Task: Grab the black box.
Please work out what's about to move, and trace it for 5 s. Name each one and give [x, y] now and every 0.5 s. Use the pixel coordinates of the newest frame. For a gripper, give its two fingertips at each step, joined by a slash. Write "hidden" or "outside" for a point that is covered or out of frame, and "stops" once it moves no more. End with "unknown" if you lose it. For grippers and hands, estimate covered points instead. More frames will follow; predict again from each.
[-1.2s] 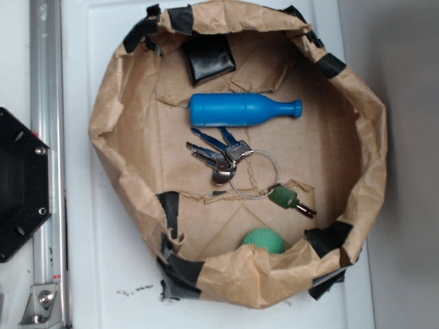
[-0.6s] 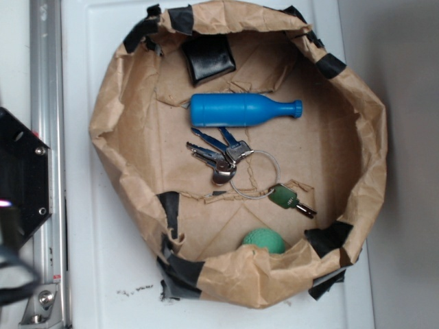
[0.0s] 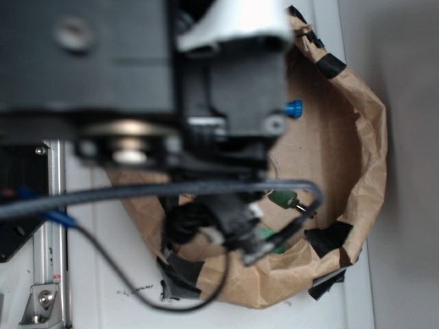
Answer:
robot gripper: [195, 154]/[161, 72] [231, 145]/[251, 71] [202, 113]/[219, 51] [199, 110]/[217, 49] [215, 114]/[230, 55] [213, 106]/[228, 51] [195, 96]/[214, 45] [189, 89]/[214, 43] [189, 81]/[222, 41] [192, 76]/[228, 41] [188, 78]/[225, 44]

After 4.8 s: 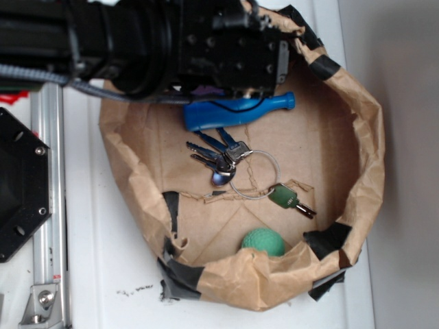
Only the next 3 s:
blue plastic bottle: [237, 111] [237, 111] [237, 111] [237, 111] [237, 111] [239, 124] [241, 137]
robot gripper: [189, 77]/[226, 43] [187, 78]/[225, 45] [191, 76]/[231, 49] [193, 75]/[232, 48] [192, 74]/[230, 47] [192, 80]/[205, 41] [192, 87]/[181, 36]

